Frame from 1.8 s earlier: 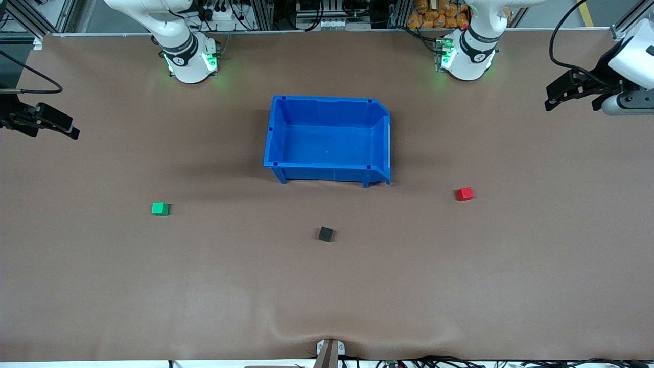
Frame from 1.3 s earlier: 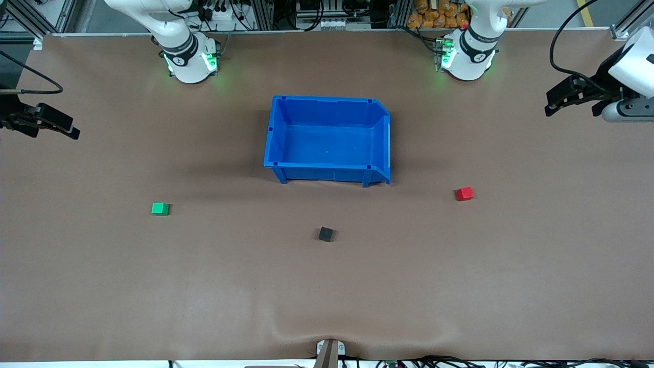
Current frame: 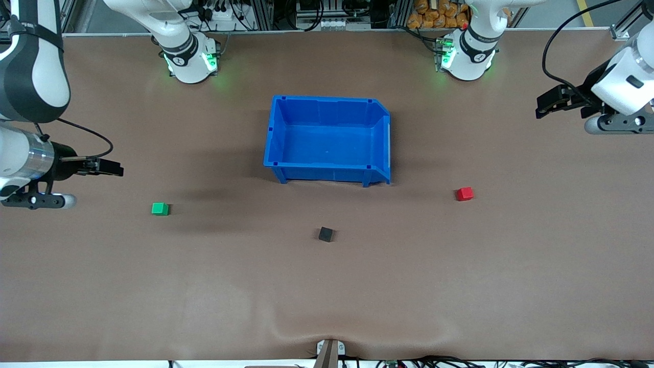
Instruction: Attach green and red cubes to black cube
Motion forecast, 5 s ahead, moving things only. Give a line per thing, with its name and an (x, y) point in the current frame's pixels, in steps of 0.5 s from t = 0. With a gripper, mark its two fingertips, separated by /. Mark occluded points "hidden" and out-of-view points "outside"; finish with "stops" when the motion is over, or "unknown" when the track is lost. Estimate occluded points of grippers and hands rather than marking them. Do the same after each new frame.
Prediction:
robot's left gripper: (541, 119)/(584, 118) (524, 141)/(563, 141) (499, 175)/(533, 175) (483, 195)/(514, 196) (462, 212)/(490, 214) (459, 212)/(487, 213) (457, 206)/(484, 205) (459, 203)/(482, 202) stops
robot's right gripper: (86, 171)/(120, 172) (71, 170)/(105, 173) (91, 183)/(121, 187) (109, 187)/(137, 190) (136, 195)/(162, 195) (142, 200)/(168, 198) (144, 205)/(170, 204) (145, 206)/(170, 205) (153, 207)/(166, 206) (155, 207)/(165, 206) (145, 216)/(155, 211)

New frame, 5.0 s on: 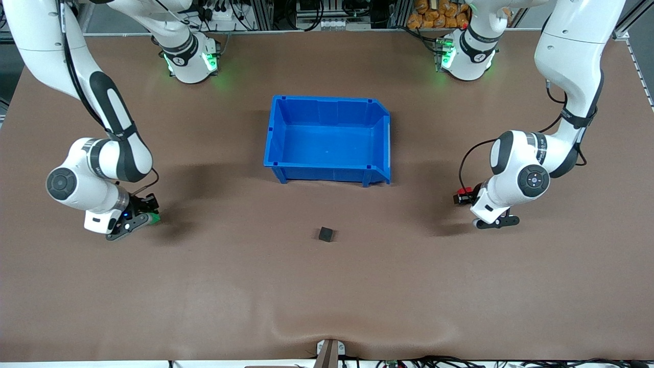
green cube: (152, 218) (152, 229) (152, 241) (178, 245) (222, 243) hidden hidden hidden hidden hidden hidden
red cube: (465, 193) (465, 195) (464, 197) (461, 204) (457, 216) (452, 224) (446, 229) (440, 230) (433, 229) (424, 229) (416, 230)
robot's left gripper: (459, 203)/(477, 200) (460, 202)/(475, 201) (461, 203)/(472, 202) (467, 214)/(478, 212) (472, 228)/(482, 222) (448, 235)/(457, 227) (448, 238)/(456, 230) (449, 241)/(457, 232) (445, 240)/(453, 231) (427, 237)/(434, 228) (417, 238)/(423, 228)
robot's right gripper: (144, 217)/(155, 211) (129, 230)/(138, 220) (125, 247)/(132, 234) (174, 259)/(179, 246) (230, 257)/(233, 244) (257, 245)/(260, 233) (285, 238)/(288, 226) (296, 232)/(299, 221) (302, 234)/(305, 223) (304, 236)/(307, 225) (308, 237)/(310, 226)

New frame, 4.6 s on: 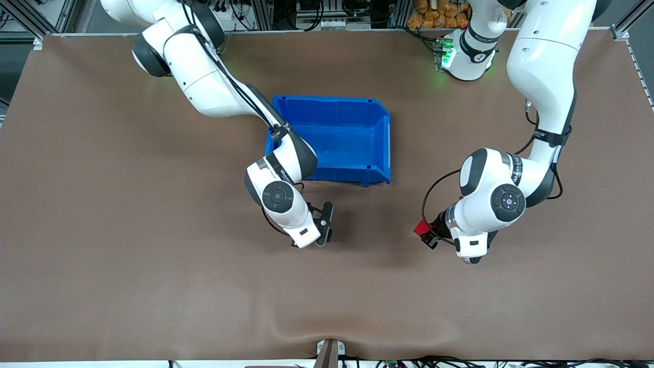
red cube: (421, 229) (415, 230) (410, 231) (409, 231) (409, 231) (411, 232) (410, 230) (411, 230) (401, 229) (389, 227) (381, 226)
robot's left gripper: (425, 237)/(432, 228) (416, 238)/(423, 229) (414, 239)/(420, 230) (413, 239)/(419, 230) (413, 239)/(419, 230) (416, 240)/(422, 230) (415, 239)/(421, 230) (414, 239)/(421, 230) (409, 238)/(416, 229) (392, 236)/(397, 225) (383, 234)/(389, 224)
robot's right gripper: (305, 236)/(308, 225) (308, 237)/(310, 226) (310, 239)/(313, 225) (309, 245)/(315, 219) (304, 242)/(313, 215) (256, 256)/(276, 231) (175, 261)/(204, 237) (109, 245)/(145, 223) (61, 207)/(101, 192) (32, 157)/(72, 153) (38, 139)/(76, 141)

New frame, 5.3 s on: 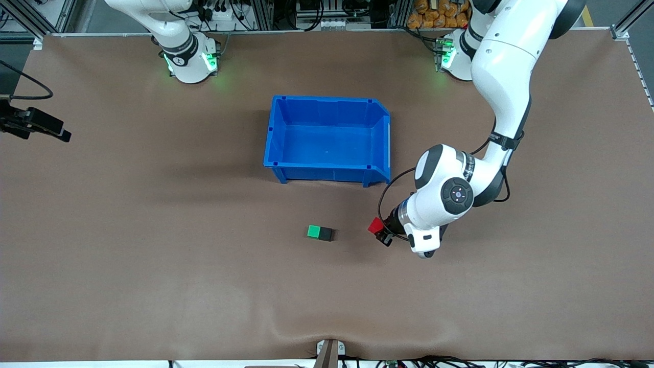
red cube: (376, 226) (375, 227) (374, 229) (373, 230) (367, 232) (360, 235) (354, 238) (346, 241) (337, 237) stops
robot's left gripper: (380, 235)/(386, 225) (377, 235)/(383, 225) (377, 238)/(382, 228) (377, 238)/(382, 228) (366, 240)/(370, 230) (357, 242)/(361, 231) (358, 244)/(362, 233) (349, 248)/(353, 237) (341, 244)/(345, 234) (343, 242)/(347, 232) (343, 239)/(346, 229)
robot's right gripper: (31, 136)/(68, 138) (27, 134)/(67, 137) (26, 132)/(67, 134) (29, 132)/(70, 134) (34, 135)/(74, 136) (35, 136)/(75, 137) (39, 137)/(79, 138) (43, 140)/(82, 141) stops

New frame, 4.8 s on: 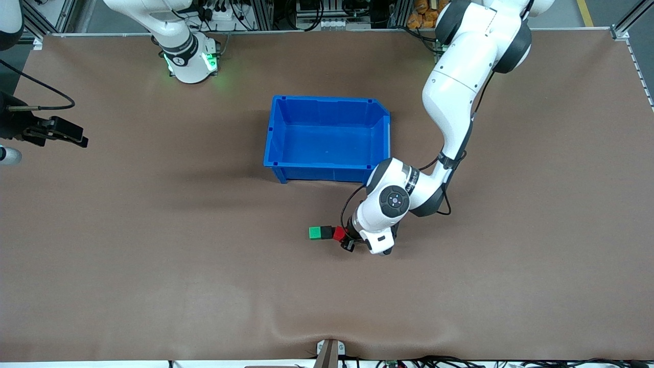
robot's left gripper: (344, 240)/(347, 229) (343, 239)/(346, 228) (341, 243)/(345, 225) (376, 253)/(392, 227) (431, 242)/(454, 217) (505, 193)/(540, 177) (529, 158)/(568, 148) (527, 119)/(566, 110) (533, 120)/(572, 112) (548, 120)/(588, 113) (551, 116)/(593, 111)

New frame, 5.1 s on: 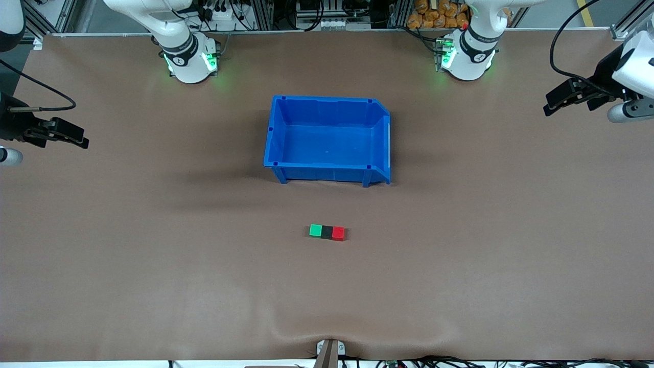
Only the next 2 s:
robot's right gripper: (47, 144)/(86, 144) (45, 145)/(84, 146) (37, 147)/(77, 148) stops

